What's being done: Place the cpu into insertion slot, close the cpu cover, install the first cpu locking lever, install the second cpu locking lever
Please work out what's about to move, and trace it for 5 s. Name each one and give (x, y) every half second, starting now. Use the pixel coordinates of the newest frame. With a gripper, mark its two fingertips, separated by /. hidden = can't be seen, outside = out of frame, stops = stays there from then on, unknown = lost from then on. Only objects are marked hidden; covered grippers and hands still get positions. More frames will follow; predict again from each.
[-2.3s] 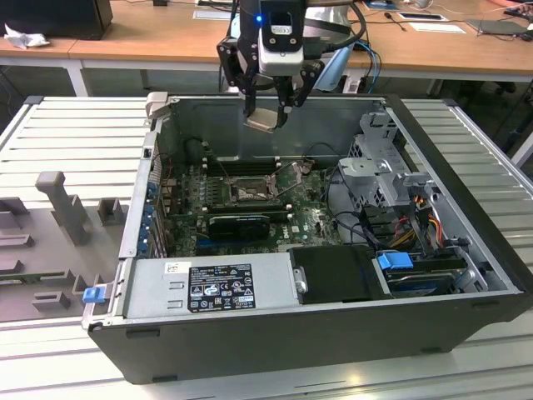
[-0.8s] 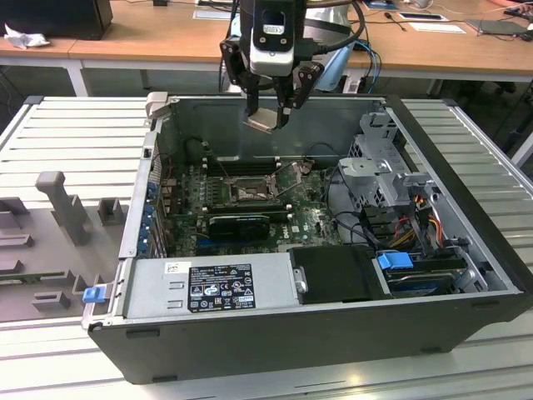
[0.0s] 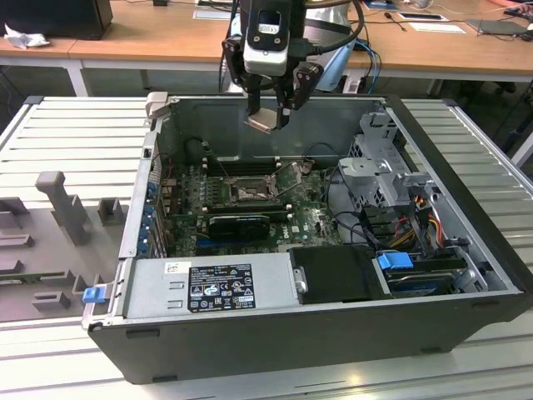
gripper: (280, 127)/(256, 115) (280, 127)/(257, 115) (280, 128)/(257, 115) (280, 128)/(259, 115) (280, 129)/(259, 115) (280, 129)/(260, 115) (280, 130)/(262, 115) (280, 131)/(263, 116) (279, 132)/(265, 116) (279, 134)/(267, 117) (277, 136)/(270, 118)

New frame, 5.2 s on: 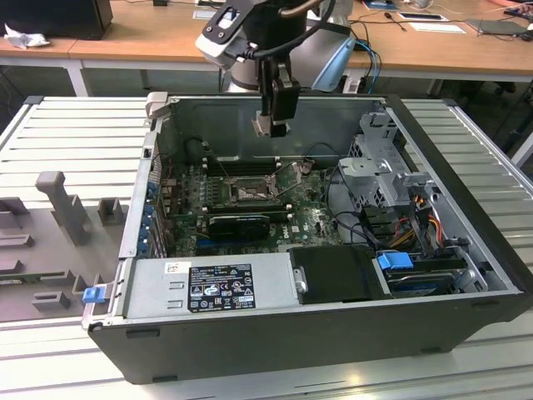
square silver CPU: (271, 126) (271, 130) (271, 133) (271, 135) (271, 136) (271, 136) (271, 137) (271, 139) stops
gripper: (277, 137)/(270, 120) (276, 142)/(270, 125) (276, 145)/(270, 128) (275, 146)/(271, 128) (275, 147)/(271, 129) (274, 147)/(272, 130) (274, 148)/(273, 130) (273, 149)/(273, 131) (272, 150)/(274, 132) stops

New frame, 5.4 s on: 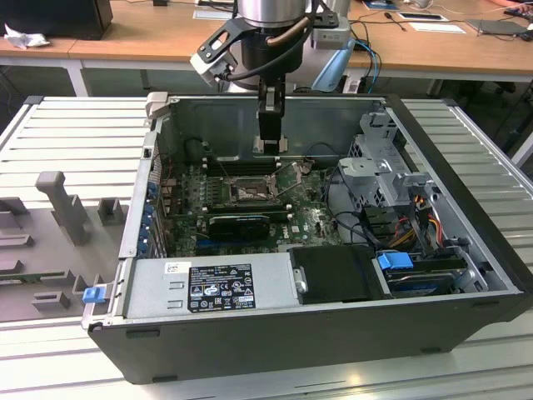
square silver CPU: (271, 144) (270, 148) (270, 152) (269, 155) (269, 157) (269, 161) (268, 164) (267, 168) (266, 171) (265, 176) (263, 180)
gripper: (272, 155)/(273, 137) (271, 160)/(273, 142) (271, 164)/(272, 146) (271, 166)/(272, 148) (271, 168)/(271, 150) (270, 171)/(270, 153) (270, 173)/(270, 155) (269, 177)/(268, 159) (268, 183)/(267, 165) (267, 187)/(265, 169) (264, 192)/(262, 174)

